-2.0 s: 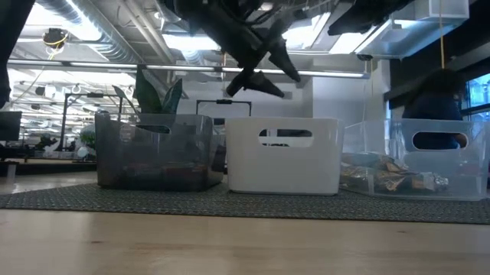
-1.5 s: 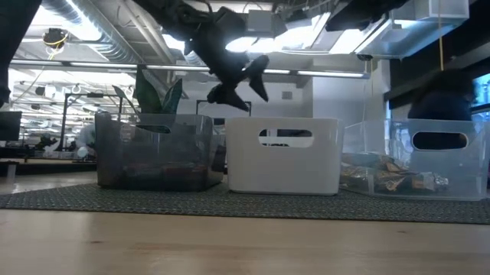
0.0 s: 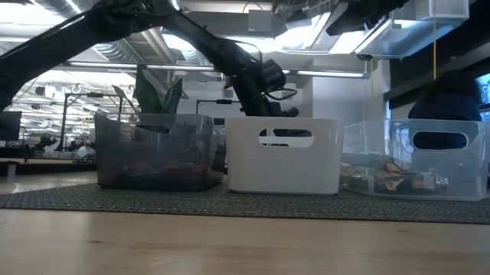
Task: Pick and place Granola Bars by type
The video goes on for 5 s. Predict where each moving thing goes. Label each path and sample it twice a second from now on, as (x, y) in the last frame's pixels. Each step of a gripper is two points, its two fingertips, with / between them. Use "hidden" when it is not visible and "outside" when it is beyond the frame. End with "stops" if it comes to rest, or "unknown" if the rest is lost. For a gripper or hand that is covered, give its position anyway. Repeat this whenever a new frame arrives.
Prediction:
robot's left gripper: (267, 156)/(286, 151) (263, 159)/(281, 154) (262, 160)/(279, 155) (250, 128)/(266, 123) (223, 121)/(238, 120) (221, 119)/(234, 119) (233, 135)/(241, 129) (242, 138)/(249, 131) (242, 139)/(249, 132) (243, 138)/(250, 131) (239, 103)/(245, 95)
robot's right gripper: (326, 34)/(329, 36) (327, 39)/(331, 42) (309, 89)/(310, 93) (306, 120)/(302, 122) (298, 144)/(293, 142) (288, 138)/(278, 135) (284, 154)/(274, 150) (285, 177)/(275, 173) (286, 179)/(279, 177) (287, 177)/(283, 177) (275, 140)/(273, 141)

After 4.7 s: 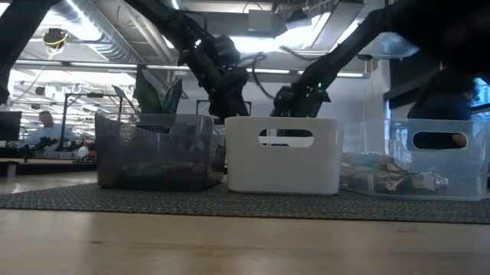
red and white wrapped granola bar: hidden (266, 102) (261, 26) (261, 24) (261, 23) (260, 27) (250, 49) (214, 78) (188, 107) (161, 136) (155, 159)
robot's left gripper: (241, 127)/(248, 120) (235, 86)/(241, 77) (249, 39)/(254, 23) (254, 20)/(258, 3) (254, 16)/(257, 6) (255, 14)/(256, 9) (250, 42)/(252, 36) (216, 67)/(220, 61) (198, 111)/(203, 107) (169, 143)/(176, 140) (173, 144)/(182, 138)
robot's right gripper: (284, 166)/(281, 166) (272, 109)/(270, 112) (266, 32)/(264, 37) (258, 20)/(256, 27) (258, 20)/(256, 27) (258, 20)/(256, 27) (285, 70)/(285, 77) (307, 89)/(309, 92) stops

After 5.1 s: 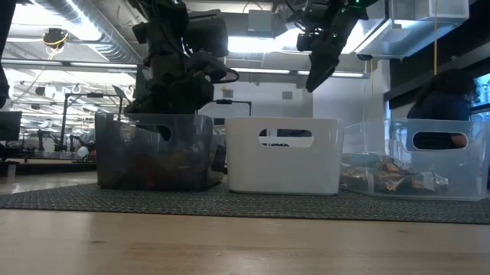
robot's left gripper: (173, 146)/(185, 140) (199, 88)/(206, 78) (189, 52)/(189, 40) (152, 57)/(151, 44) (140, 68)/(138, 56) (139, 81)/(137, 69) (139, 81)/(137, 70) (139, 81)/(137, 70) (138, 87)/(139, 77) stops
robot's right gripper: (307, 89)/(309, 92) (324, 50)/(323, 63) (349, 37)/(345, 58) (367, 22)/(359, 44) (372, 24)/(360, 46) (371, 43)/(360, 64) (378, 45)/(366, 64) (376, 61)/(371, 78) (371, 85)/(371, 94) stops

